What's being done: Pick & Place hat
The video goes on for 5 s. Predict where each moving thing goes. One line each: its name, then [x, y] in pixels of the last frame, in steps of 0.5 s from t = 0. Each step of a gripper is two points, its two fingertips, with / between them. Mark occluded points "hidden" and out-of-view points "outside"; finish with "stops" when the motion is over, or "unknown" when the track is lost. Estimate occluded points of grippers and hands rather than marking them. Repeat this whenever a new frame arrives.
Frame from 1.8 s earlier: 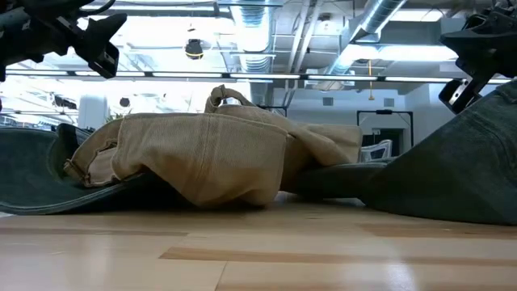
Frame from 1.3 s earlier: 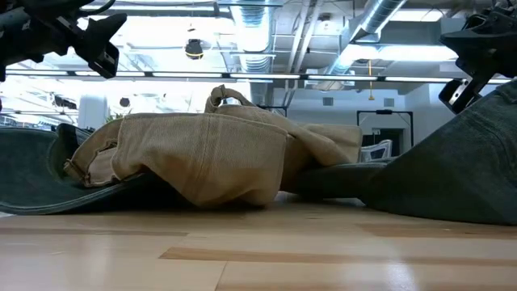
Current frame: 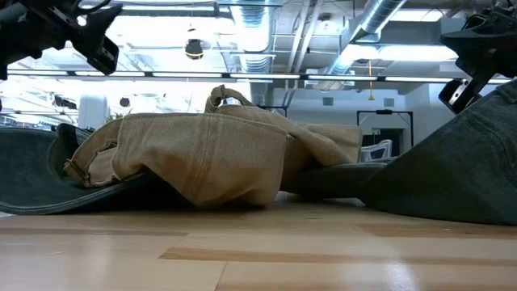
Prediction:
robot's left gripper: [116, 3]/outside outside [156, 23]/outside [155, 14]/outside [168, 33]/[149, 11] [196, 14]/outside [213, 42]/[202, 15] [217, 35]/[209, 10] [225, 76]/[223, 57] [233, 63]/[232, 42] [238, 60]/[236, 40]
robot's right gripper: [441, 43]/[441, 43] [441, 43]/[441, 43] [426, 49]/[426, 49] outside [413, 18]/[413, 18] [400, 32]/[400, 32] [375, 39]/[375, 39] [366, 50]/[366, 50] [359, 51]/[359, 51] [365, 75]/[365, 75] [359, 97]/[359, 97]

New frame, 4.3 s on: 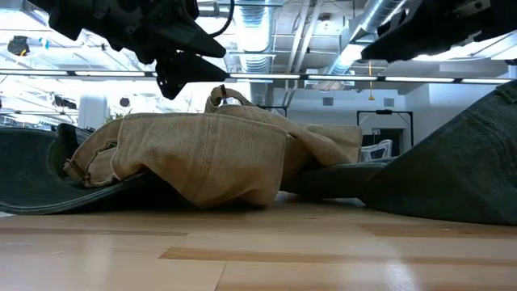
robot's left gripper: [226, 76]/[224, 56] [236, 58]/[234, 37] [238, 62]/[238, 43] stops
robot's right gripper: [363, 59]/[363, 59] [360, 89]/[360, 89] [377, 126]/[377, 126] [405, 109]/[405, 109] [419, 70]/[419, 70] [424, 86]/[424, 86] [397, 118]/[397, 118] [395, 147]/[391, 150] [403, 156]/[396, 161] [394, 155]/[390, 158] [398, 156]/[393, 161]

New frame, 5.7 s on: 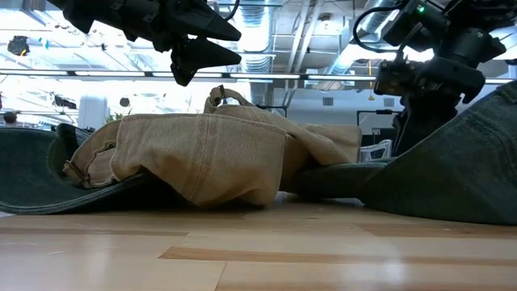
dark green baseball cap: [447, 165] [447, 165] [447, 165] [447, 165] [447, 165] [444, 165] [432, 165] [419, 168] [406, 170] [400, 176] [401, 176]
robot's right gripper: [397, 156]/[392, 161] [349, 95]/[345, 102] outside/[436, 17] outside outside outside [468, 163]/[453, 156] [405, 159]/[399, 152] [360, 154]/[358, 149] [355, 165]/[352, 162] [386, 168]/[375, 164]

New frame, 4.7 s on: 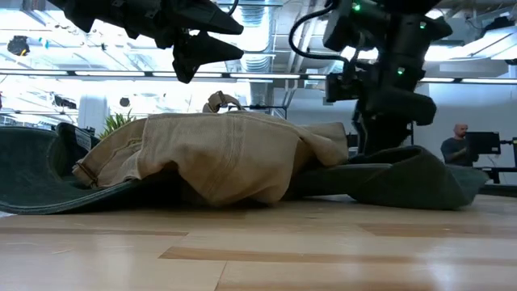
dark green baseball cap: [397, 178] [404, 175] [402, 179] [402, 179] [402, 179] [402, 179] [404, 178] [413, 170] [424, 113] [438, 85] [454, 84]
robot's left gripper: [242, 54]/[241, 33] [242, 54]/[241, 34] [242, 54]/[241, 34] [242, 54]/[241, 34] [242, 54]/[242, 33] [242, 54]/[242, 33] [242, 54]/[242, 33] [242, 54]/[242, 33] [242, 54]/[242, 33] [242, 53]/[242, 33] [253, 28]/[252, 11]
robot's right gripper: [366, 176]/[361, 172] [393, 154]/[380, 151] [401, 136]/[391, 135] [483, 138]/[481, 138] outside/[500, 147] [513, 203]/[476, 182] [487, 201]/[466, 187] [502, 171]/[502, 171] [515, 48]/[514, 48] outside outside

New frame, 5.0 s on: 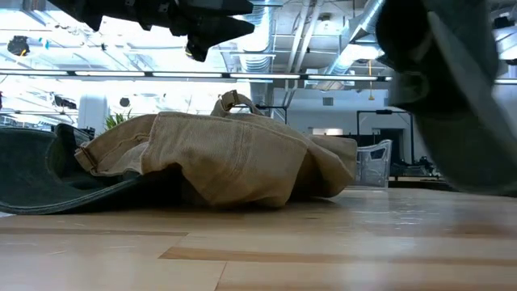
dark green baseball cap: [454, 84] [339, 50] [289, 15] [299, 13] [284, 14] [275, 16] [271, 18] [284, 21] [276, 22] [268, 23] [261, 23]
robot's left gripper: [253, 28]/[252, 11] [254, 28]/[252, 14] [252, 36]/[253, 24] [253, 34]/[253, 23] [253, 31]/[254, 19] [253, 32]/[254, 21] [252, 35]/[254, 24] [252, 34]/[254, 22] [252, 35]/[254, 24] [252, 39]/[255, 29] [252, 46]/[256, 36]

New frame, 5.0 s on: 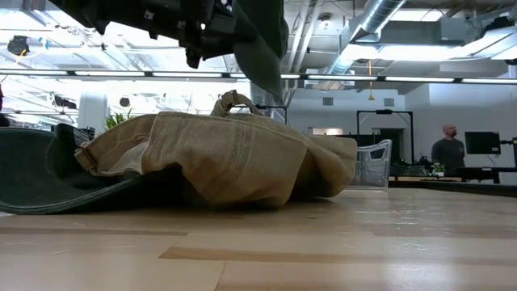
dark green baseball cap: [261, 23] [271, 30] [278, 36] [281, 37] [282, 36] [281, 35] [279, 34] [279, 33] [280, 29] stops
robot's left gripper: [252, 46]/[256, 36] [255, 37]/[255, 36] [244, 30]/[243, 29] [245, 29]/[244, 29] [243, 26]/[242, 25] [240, 21]/[240, 20] [240, 20]/[239, 19] [241, 17]/[240, 16] stops

